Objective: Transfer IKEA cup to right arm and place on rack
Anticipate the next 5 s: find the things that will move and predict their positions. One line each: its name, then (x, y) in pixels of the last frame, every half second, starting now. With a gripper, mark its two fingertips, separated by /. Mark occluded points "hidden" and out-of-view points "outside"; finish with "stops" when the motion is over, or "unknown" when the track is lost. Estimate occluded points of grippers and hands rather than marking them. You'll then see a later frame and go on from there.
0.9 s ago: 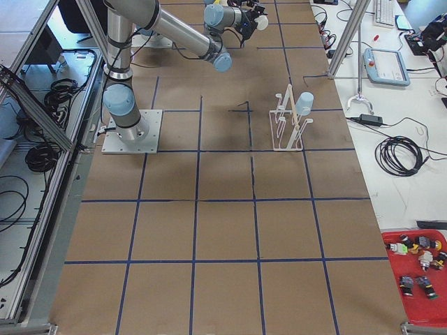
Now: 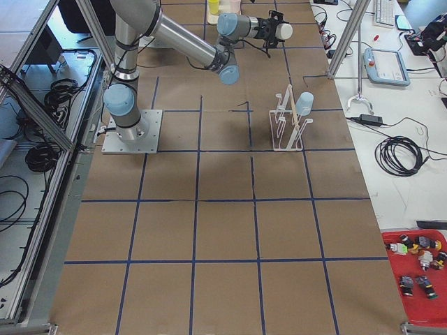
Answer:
white IKEA cup: (282, 31) (295, 51) (306, 70) (314, 88) (322, 106) (321, 113) (316, 117) (310, 123) (308, 126) stops
robot's left gripper: outside/(256, 2) outside outside outside outside stops
robot's right gripper: (288, 25)/(284, 41) (300, 43)/(301, 58) (311, 69)/(314, 82) (322, 95)/(324, 107) (329, 107)/(331, 119) (324, 109)/(326, 121) (320, 112)/(322, 124) (317, 113)/(318, 125) (316, 109)/(318, 125) (319, 96)/(322, 112) (315, 82)/(319, 97)

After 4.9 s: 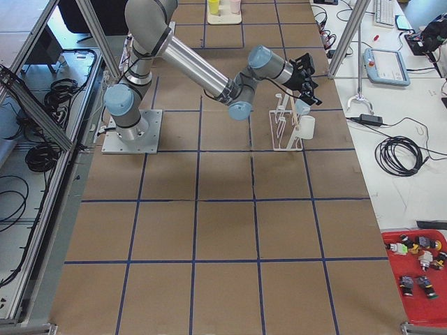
robot's right gripper: (318, 87)/(321, 103) (304, 68)/(308, 83) (283, 61)/(286, 75) (257, 57)/(259, 72) (241, 56)/(242, 71) (238, 47)/(239, 61) (236, 41)/(236, 55) stops

